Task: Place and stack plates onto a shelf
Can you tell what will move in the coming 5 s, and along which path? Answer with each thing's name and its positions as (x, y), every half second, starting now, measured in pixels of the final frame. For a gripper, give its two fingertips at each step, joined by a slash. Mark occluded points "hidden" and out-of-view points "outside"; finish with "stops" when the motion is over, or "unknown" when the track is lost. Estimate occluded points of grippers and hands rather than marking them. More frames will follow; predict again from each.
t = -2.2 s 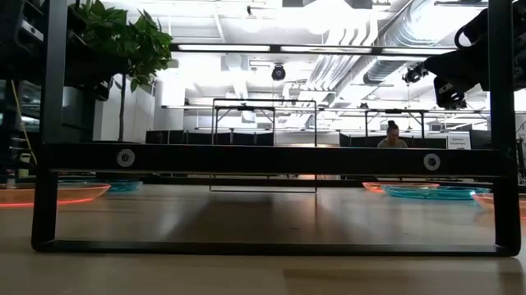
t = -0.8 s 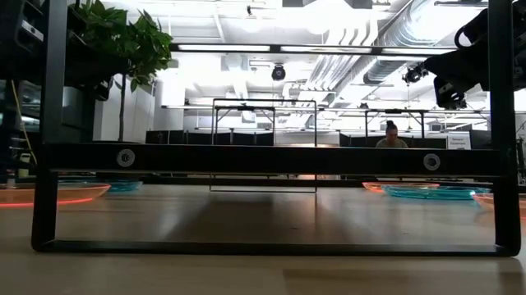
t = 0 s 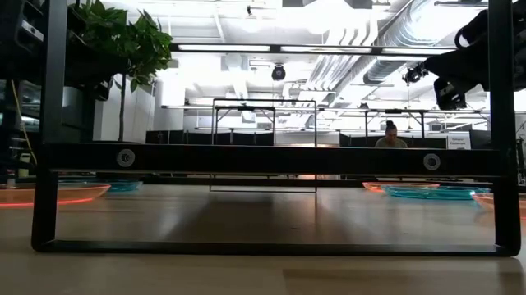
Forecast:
robot's right gripper: (427, 65)/(427, 65) (407, 45)/(407, 45) (391, 117)/(399, 120) (375, 167)/(388, 170) (363, 182)/(375, 182) (373, 192)/(382, 189) (385, 189)/(385, 189) (376, 133)/(376, 133) (398, 134)/(399, 134) (427, 169)/(449, 170) (424, 178)/(442, 184)

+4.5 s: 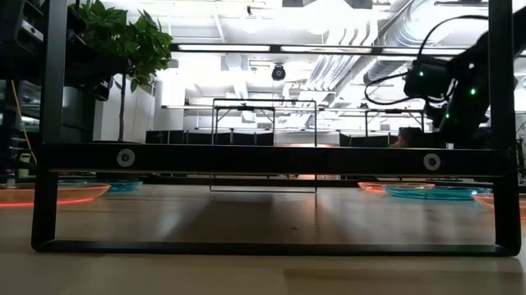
translucent orange plate: (396, 187) (396, 187) (396, 187) (396, 187) (395, 187) (383, 185) (365, 178) (358, 117) (336, 97) (300, 103) (267, 133)
robot's right gripper: (427, 169)/(449, 170) (424, 178)/(442, 184) (425, 178)/(442, 184) (414, 175)/(430, 180) (414, 187)/(431, 191) (414, 192)/(415, 192) (393, 162)/(393, 162) (387, 107)/(387, 107) (353, 65)/(353, 65) (339, 109)/(339, 109) (296, 128)/(296, 128)

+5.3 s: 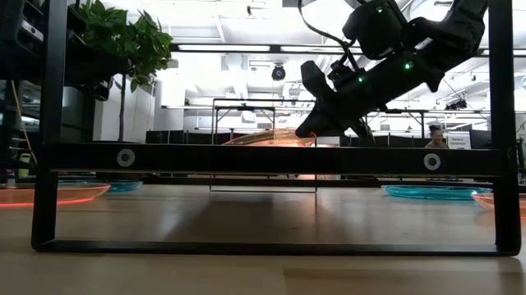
translucent orange plate: (268, 140) (270, 150) stops
translucent teal plate: (97, 186) (97, 186) (97, 186) (97, 186) (97, 186) (97, 186) (97, 186) (97, 186) (97, 186) (106, 181) (117, 176)
robot's left gripper: (130, 50)/(130, 50) (130, 50)/(130, 50) (130, 50)/(130, 50) (130, 50)/(130, 50) (130, 50)/(130, 50) (136, 29)/(136, 28) (162, 48)/(158, 36) (146, 135)/(152, 133) (136, 164)/(144, 167) (125, 176)/(133, 180) (129, 175)/(129, 175)
robot's right gripper: (298, 133)/(298, 133) (300, 138)/(302, 140) (299, 111)/(310, 119) (358, 94)/(367, 100) (403, 137)/(413, 140) (372, 68)/(377, 79) (364, 67)/(371, 78) stops

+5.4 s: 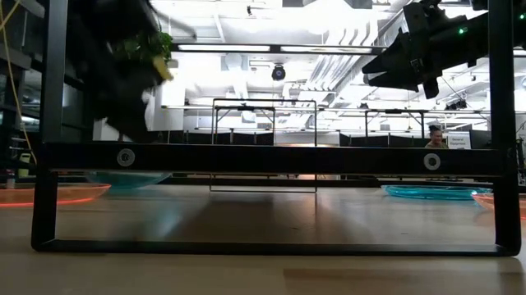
translucent teal plate: (127, 171) (189, 126) (251, 80) (265, 94) (267, 122) (269, 145) stops
translucent teal plate: (436, 192) (436, 192) (436, 192) (436, 192) (436, 192) (436, 192) (436, 192) (436, 192) (436, 192) (422, 190) (409, 190)
robot's left gripper: (151, 136)/(151, 136) (186, 36)/(186, 36) (201, 2)/(201, 2) (207, 39)/(206, 39) (219, 43)/(208, 42) (206, 37)/(196, 36) (171, 52)/(169, 49) stops
robot's right gripper: (364, 70)/(370, 82) (364, 70)/(370, 82) (364, 72)/(370, 83) (365, 75)/(371, 86) (365, 75)/(371, 86) (365, 75)/(371, 86) (367, 81)/(374, 92) (416, 157)/(432, 162) (449, 185)/(469, 186) (440, 193)/(449, 193) (424, 176)/(424, 176)

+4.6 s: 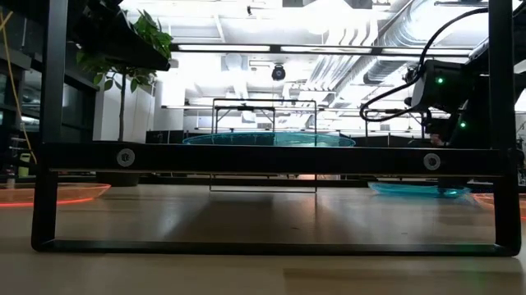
translucent teal plate: (419, 189) (406, 190) (393, 192) (390, 192) (390, 192) (388, 188) (383, 182) (380, 158) (375, 111) (352, 79) (316, 84)
robot's right gripper: (443, 192)/(445, 192) (418, 169)/(418, 169) (409, 135)/(409, 135) (427, 179)/(427, 179) (417, 173)/(427, 179) (414, 188)/(426, 194) (412, 183)/(412, 184) (404, 147)/(404, 147) (395, 103)/(395, 103) (374, 78)/(374, 78) (324, 74)/(324, 74)

